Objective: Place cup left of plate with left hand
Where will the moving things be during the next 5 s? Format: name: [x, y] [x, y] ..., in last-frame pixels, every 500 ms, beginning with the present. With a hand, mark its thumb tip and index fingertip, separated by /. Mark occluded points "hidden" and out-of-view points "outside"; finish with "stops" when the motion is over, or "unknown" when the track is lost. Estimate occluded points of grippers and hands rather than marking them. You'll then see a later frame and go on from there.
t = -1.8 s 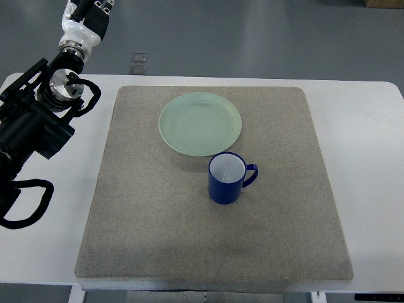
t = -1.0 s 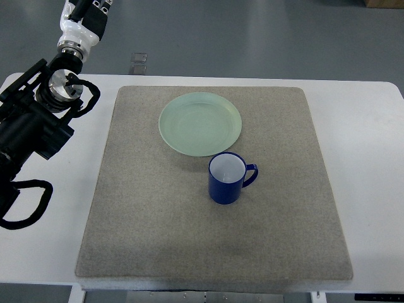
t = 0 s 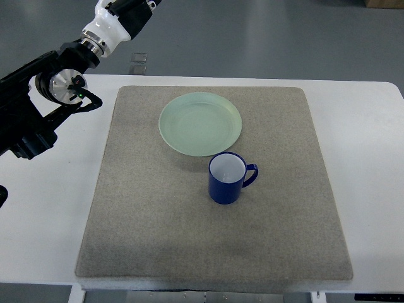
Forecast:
black and white robot hand: outside outside [189, 114]/[203, 70] [183, 152]/[201, 109] [183, 173]/[205, 128] [189, 181]/[211, 137] [201, 185]/[222, 142] [216, 190]/[235, 146] [224, 192]/[243, 151] [229, 193]/[249, 159] [233, 184]/[243, 151]

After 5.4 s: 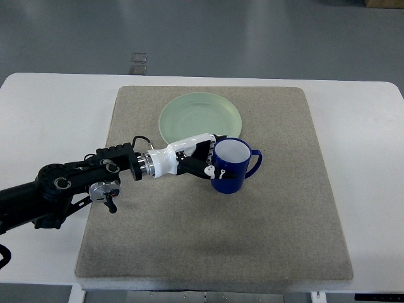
blue mug with white interior: [233, 165] [211, 112] [165, 76] [140, 72] [134, 84] [127, 96] [124, 104] stops
black and white robot hand: [236, 175]/[239, 144] [217, 120]/[212, 89] [175, 82]/[163, 53] [152, 77]/[136, 51] [145, 89]/[130, 64] [139, 101]/[124, 76] [138, 106]/[126, 75] [137, 102]/[119, 63] [132, 72]/[110, 35] [138, 26]/[110, 0] [139, 8]/[107, 0]

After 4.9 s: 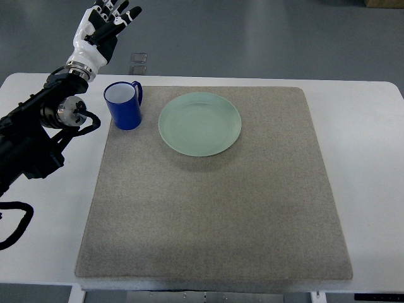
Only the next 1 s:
black and white robot hand: [141, 9]/[109, 0] [130, 5]/[99, 0] [119, 1]/[90, 0]

